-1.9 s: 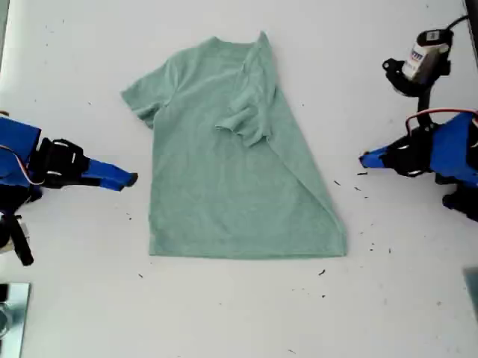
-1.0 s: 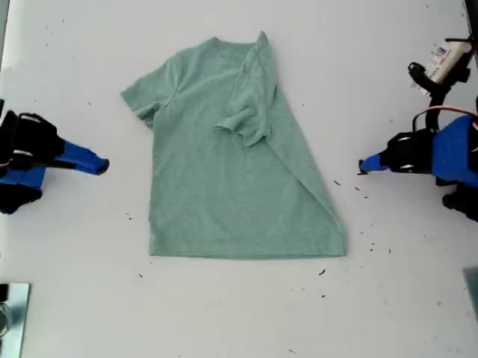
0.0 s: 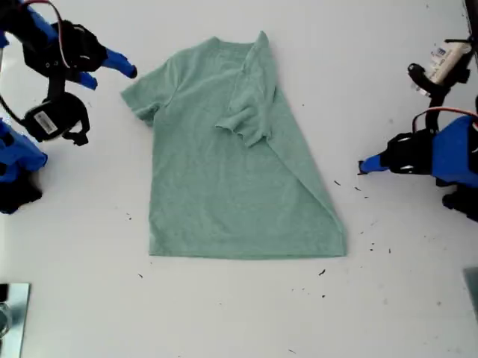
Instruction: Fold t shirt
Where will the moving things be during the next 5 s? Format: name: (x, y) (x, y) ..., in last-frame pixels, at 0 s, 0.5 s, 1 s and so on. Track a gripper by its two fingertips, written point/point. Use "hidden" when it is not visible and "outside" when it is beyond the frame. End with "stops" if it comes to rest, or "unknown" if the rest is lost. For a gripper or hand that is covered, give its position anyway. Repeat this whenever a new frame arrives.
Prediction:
green t-shirt: (227, 157) (227, 157) (225, 157) (237, 165) (241, 168) (241, 168) (241, 168) (241, 168) (241, 168) (250, 172) (263, 178)
robot's left gripper: (108, 82)/(134, 76) (133, 115)/(154, 113) (149, 95)/(150, 95) (199, 76)/(199, 76) (243, 128)/(248, 131) (199, 86)/(207, 87) (128, 154)/(128, 154) stops
robot's right gripper: (369, 167)/(367, 167) (369, 168)/(367, 168) (369, 169)/(367, 169) (369, 169)/(367, 169) (369, 169)/(367, 169) (369, 169)/(367, 169) (365, 169)/(364, 169) (370, 166)/(350, 173) (360, 195)/(331, 209) (356, 209)/(353, 211) (382, 202)/(380, 203)

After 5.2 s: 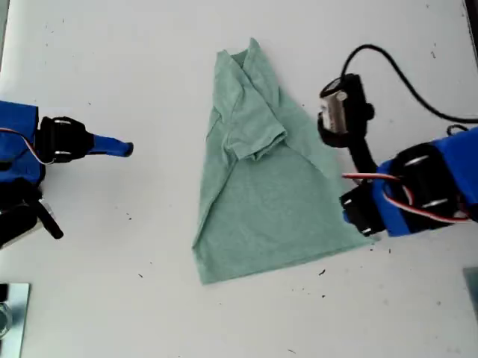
green t-shirt: (268, 181) (261, 177) (261, 177) (261, 177) (261, 177) (261, 177) (261, 177) (248, 176) (237, 174) (239, 171) (242, 166)
robot's left gripper: (130, 158)/(130, 158) (130, 158)/(130, 158) (130, 159)/(130, 159) (130, 159)/(130, 159) (123, 175)/(123, 175) (135, 247)/(160, 251) (177, 244)/(203, 249) (179, 232)/(180, 232) (174, 223)/(174, 223) (239, 218)/(241, 219) (240, 214)/(261, 221)
robot's right gripper: (357, 209)/(355, 210) (296, 227)/(273, 241) (345, 199)/(337, 203) (385, 178)/(383, 178) (375, 177)/(373, 178) stops

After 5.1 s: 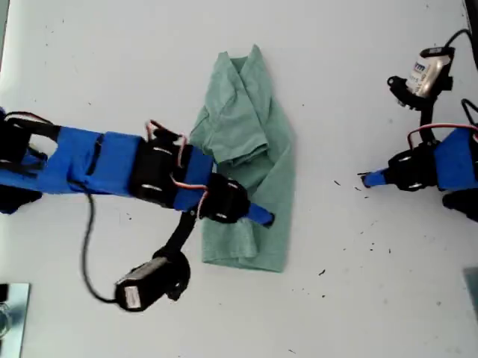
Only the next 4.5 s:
green t-shirt: (243, 166) (243, 166) (243, 166) (243, 166) (243, 166) (239, 169) (232, 174) (225, 179) (224, 161) (218, 127)
robot's left gripper: (241, 214)/(262, 221) (162, 202)/(175, 204) (126, 199)/(126, 199) (181, 228)/(210, 234) (196, 230)/(225, 238) (208, 235)/(210, 236) (214, 294)/(215, 294) (226, 238)/(226, 238) (213, 166)/(238, 168) (108, 73)/(113, 57)
robot's right gripper: (374, 179)/(372, 180) (374, 179)/(372, 180) (374, 180)/(373, 180) (338, 210)/(312, 220) (300, 230)/(275, 241) (284, 240)/(279, 242) (287, 267)/(285, 268) (261, 189)/(260, 190) (238, 128)/(224, 137) (296, 42)/(255, 52)

